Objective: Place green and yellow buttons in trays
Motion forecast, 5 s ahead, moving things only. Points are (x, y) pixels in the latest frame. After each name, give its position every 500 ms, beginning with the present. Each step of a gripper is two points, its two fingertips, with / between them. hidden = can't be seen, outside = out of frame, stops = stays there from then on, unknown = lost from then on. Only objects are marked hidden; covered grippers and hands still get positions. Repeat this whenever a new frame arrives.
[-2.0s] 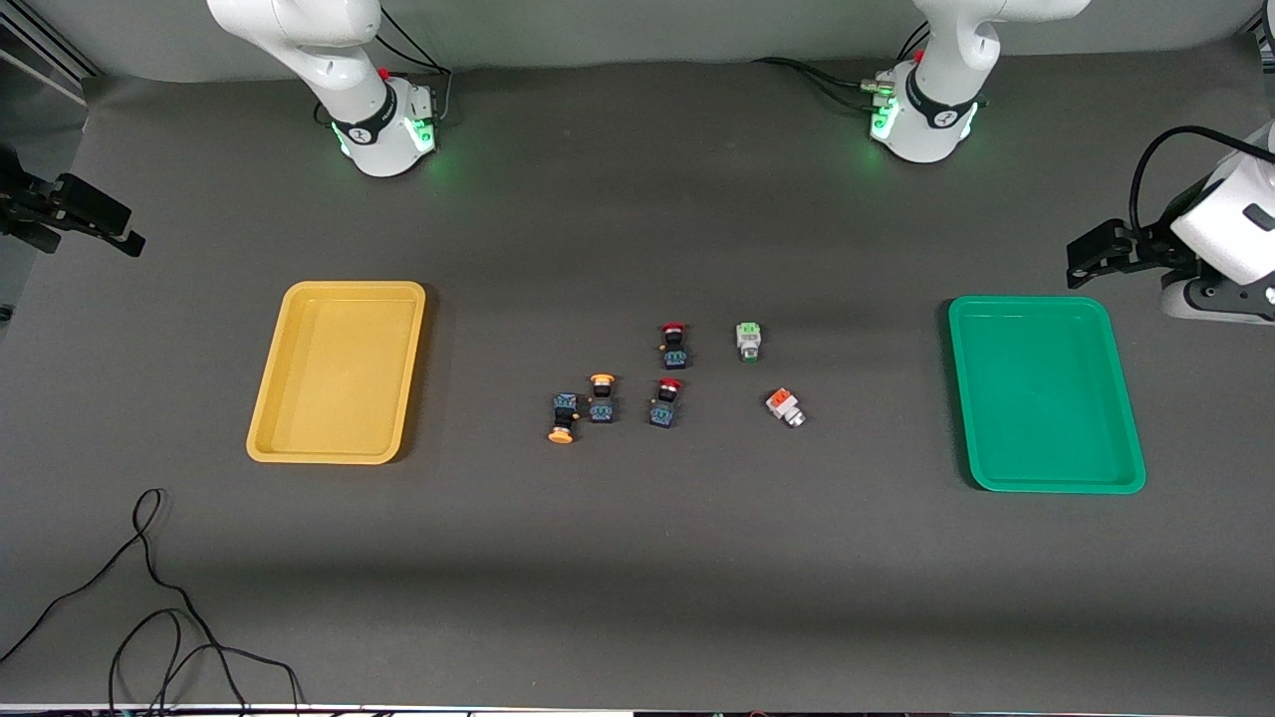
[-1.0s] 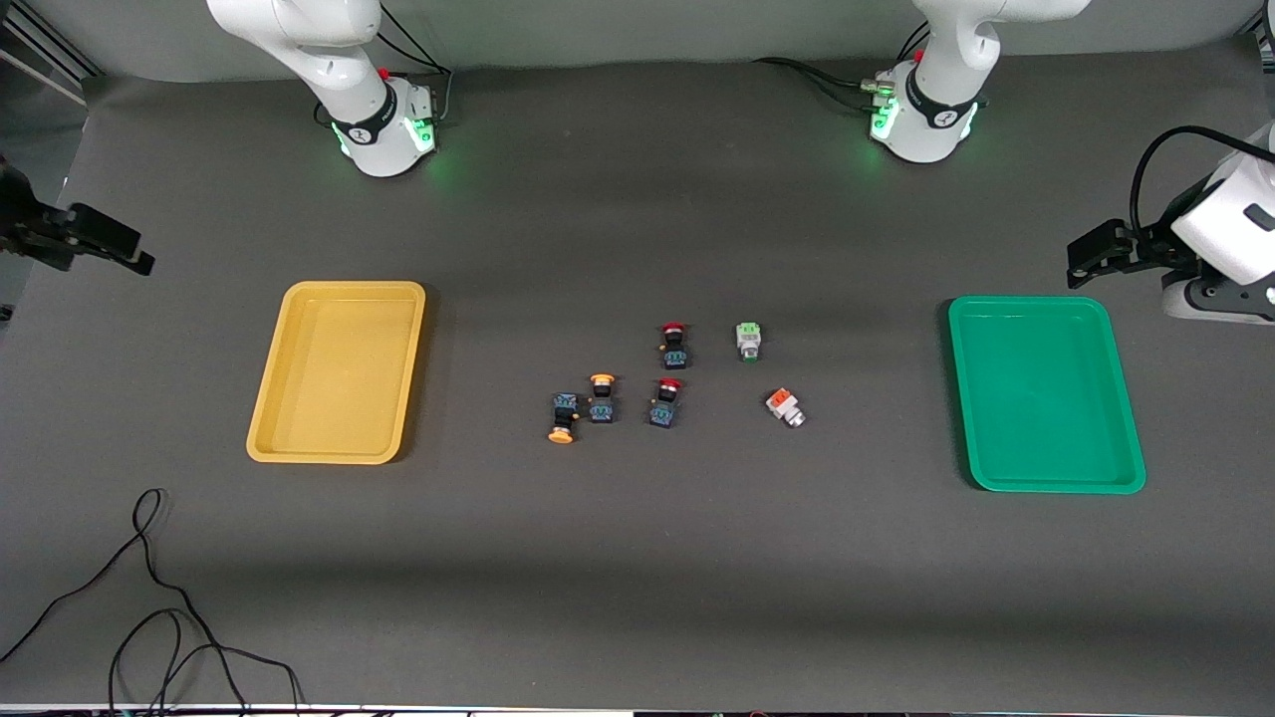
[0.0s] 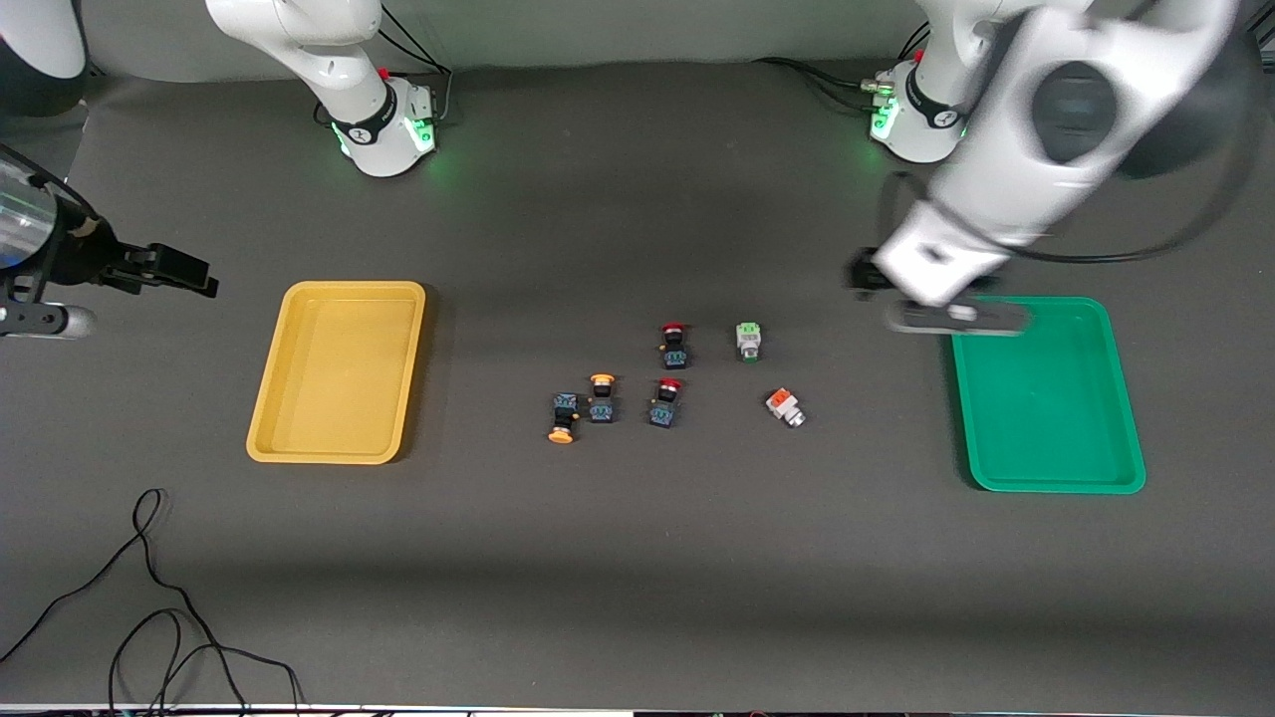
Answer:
white button with green top: (749, 341) hidden hidden hidden hidden hidden (1066, 350) (1018, 395) (998, 402) stops
yellow-capped black button: (564, 416) (564, 416) (564, 416) (564, 416) (564, 416) (554, 413) (502, 390) (354, 344) (282, 355) (330, 381) (356, 392)
robot's left gripper: (864, 294)/(937, 295) (722, 262)/(787, 265) (726, 315)/(779, 316) (724, 334)/(767, 335) (742, 349)/(764, 348) (850, 329)/(878, 324) (1073, 338)/(1101, 336) (987, 397)/(1010, 397) (996, 399)/(1041, 400) (1037, 387)/(1106, 388) (823, 405)/(881, 397)
robot's right gripper: (145, 287)/(214, 290) (281, 316)/(348, 326) (435, 379)/(493, 394) (504, 410)/(554, 426) (539, 419)/(586, 434) (554, 432)/(572, 438) (494, 400)/(514, 406) (330, 348)/(354, 353) (263, 378)/(286, 379) (332, 397)/(351, 398) (350, 404)/(370, 405)

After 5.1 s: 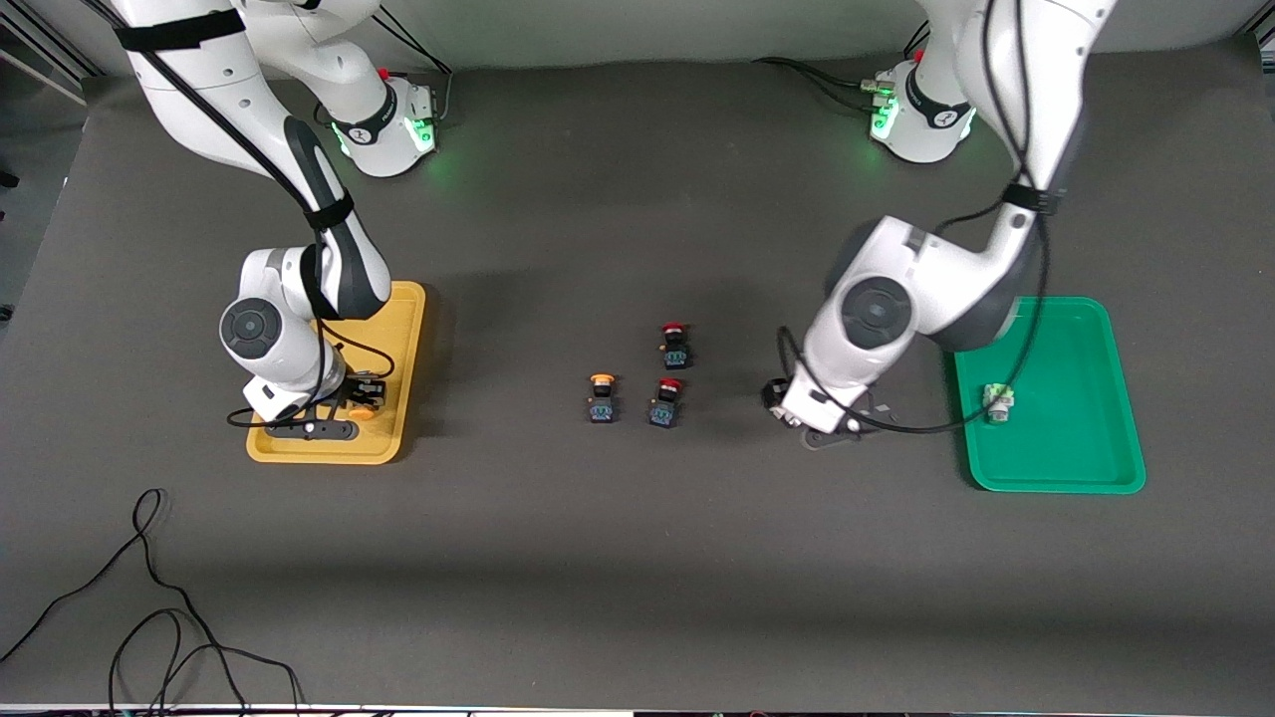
white button with orange top: hidden (785, 406) hidden (807, 416) (936, 392) (1126, 357) (1129, 361) (1105, 370) (1082, 379) stops
yellow-capped black button: (602, 398) (602, 398) (602, 398) (602, 398) hidden hidden hidden hidden (275, 363) (289, 382) (306, 404)
robot's left gripper: (785, 402)/(842, 388) (775, 413)/(820, 379) (765, 420)/(800, 391) (781, 421)/(799, 407) (898, 384)/(923, 373) (1112, 351)/(1141, 349) (1113, 372)/(1140, 373) (1071, 382)/(1110, 383) (1163, 359)/(1232, 359) (1203, 296)/outside (1083, 260)/(1166, 267)
robot's right gripper: (345, 404)/(373, 405) (310, 373)/(365, 376) (386, 352)/(444, 360) (511, 378)/(568, 389) (571, 402)/(622, 412) (579, 409)/(625, 417) (593, 414)/(616, 418) (494, 385)/(521, 389) (285, 379)/(313, 378) (247, 415)/(273, 412) (299, 429)/(323, 425)

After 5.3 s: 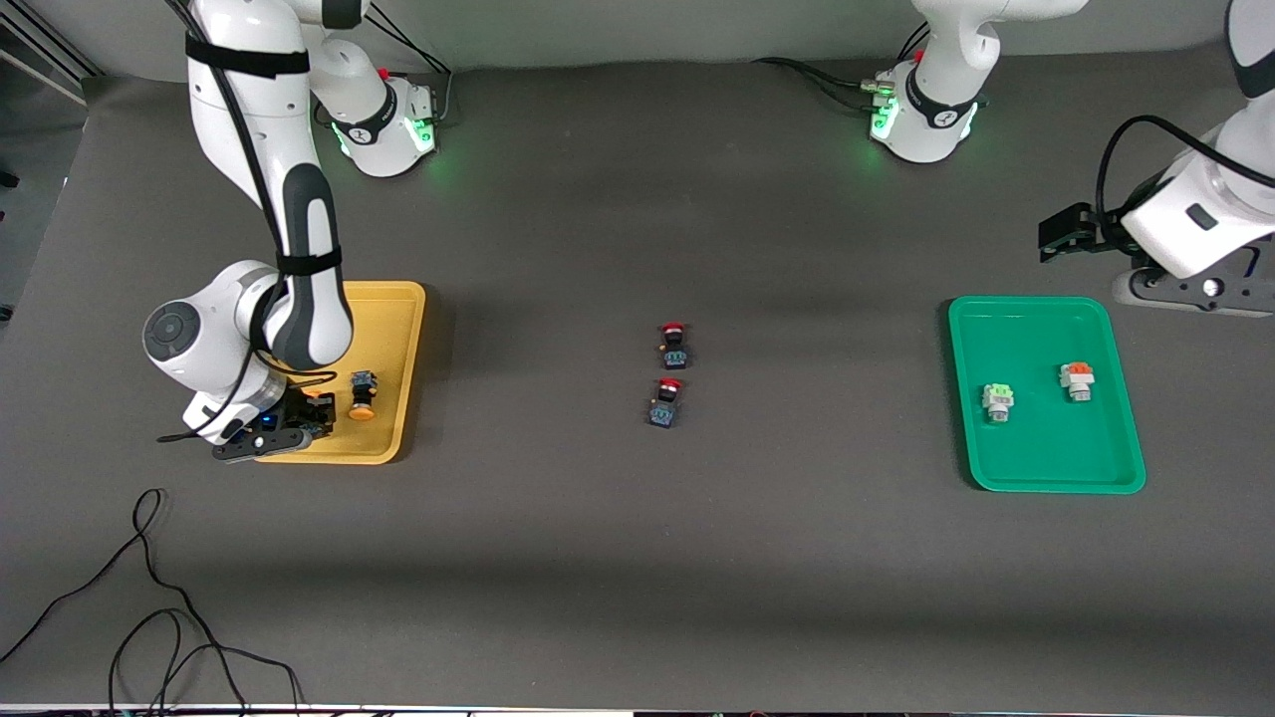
robot's right gripper: (304, 432)/(327, 428) (296, 434)/(330, 428) (259, 424)/(313, 415) (177, 375)/(244, 367) (90, 315)/(173, 309) (88, 313)/(170, 307) (83, 312)/(165, 307) (70, 334)/(149, 328) (55, 322)/(133, 317) (51, 298)/(127, 293) (45, 255)/(119, 251)

